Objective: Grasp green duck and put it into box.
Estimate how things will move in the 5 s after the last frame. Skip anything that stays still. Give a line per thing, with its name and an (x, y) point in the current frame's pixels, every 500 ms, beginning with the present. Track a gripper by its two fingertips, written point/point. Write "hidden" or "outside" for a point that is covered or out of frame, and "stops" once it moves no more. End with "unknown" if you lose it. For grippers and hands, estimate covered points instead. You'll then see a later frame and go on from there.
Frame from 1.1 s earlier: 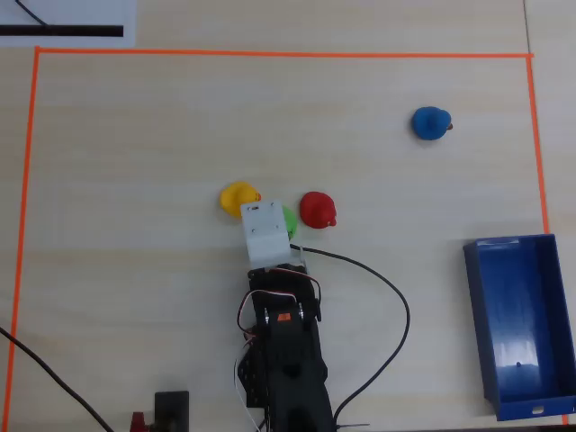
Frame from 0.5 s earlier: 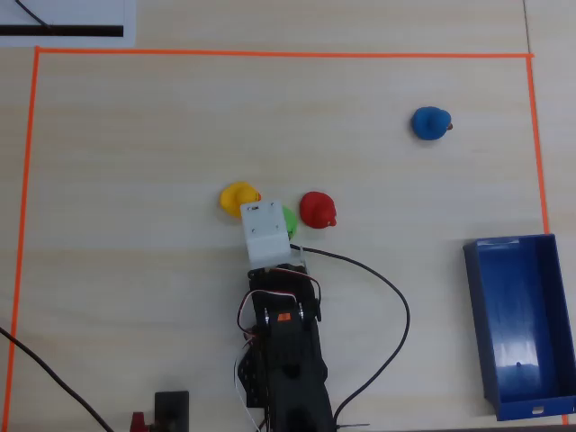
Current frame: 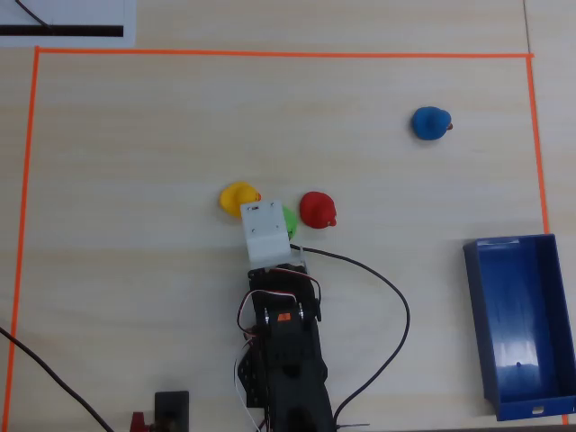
green rubber duck: (279, 222) (279, 222) (279, 222) (279, 222) (279, 222) (279, 222) (281, 221) (287, 217) (290, 210) (332, 154) (474, 203)
black robot gripper: (274, 265)/(281, 264) (274, 265)/(281, 264) (274, 265)/(281, 264) (277, 261)/(284, 260) (271, 238)/(294, 235) (264, 220)/(305, 216) (266, 223)/(305, 220) (273, 218)/(302, 216) (276, 210)/(305, 210) (319, 153)/(348, 158) (466, 195)/(483, 215)

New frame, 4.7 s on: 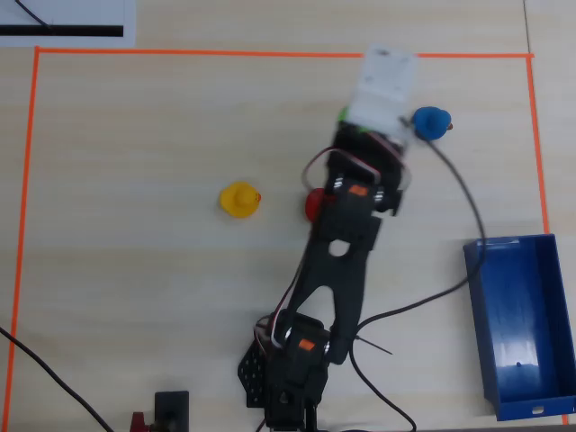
green rubber duck: (358, 121) (552, 257) (539, 279) hidden hidden (517, 294) stops
black robot gripper: (346, 120)/(373, 128) (546, 246)/(555, 273) (534, 267)/(542, 294) (526, 272)/(537, 301) (435, 236)/(453, 257) (291, 216)/(307, 219) (273, 262)/(281, 261) stops

